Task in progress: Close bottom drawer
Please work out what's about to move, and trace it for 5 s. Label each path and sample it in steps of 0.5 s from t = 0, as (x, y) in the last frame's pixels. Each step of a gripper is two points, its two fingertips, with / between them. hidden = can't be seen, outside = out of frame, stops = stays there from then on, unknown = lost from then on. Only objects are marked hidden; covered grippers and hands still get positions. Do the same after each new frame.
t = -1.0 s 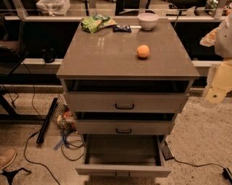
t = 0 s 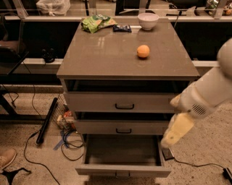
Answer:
robot gripper with yellow fingers: (165, 146)/(163, 142) (155, 158)/(153, 154) (149, 167)/(147, 164) (146, 176)/(144, 172) (142, 184)/(140, 181) (143, 184)/(141, 180) (144, 183)/(141, 180) (144, 184)/(142, 180) (146, 184)/(144, 181) (148, 184)/(145, 180) (148, 181)/(146, 177)

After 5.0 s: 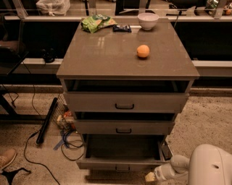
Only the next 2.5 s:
gray drawer with black handle: (123, 152) (123, 151) (123, 146) (124, 141) (124, 139) (123, 138)
robot gripper with yellow fingers: (148, 181)/(146, 177) (147, 177)/(145, 173) (147, 171)/(146, 167) (145, 161)/(144, 157) (143, 151)/(142, 148) (143, 149)/(142, 146)

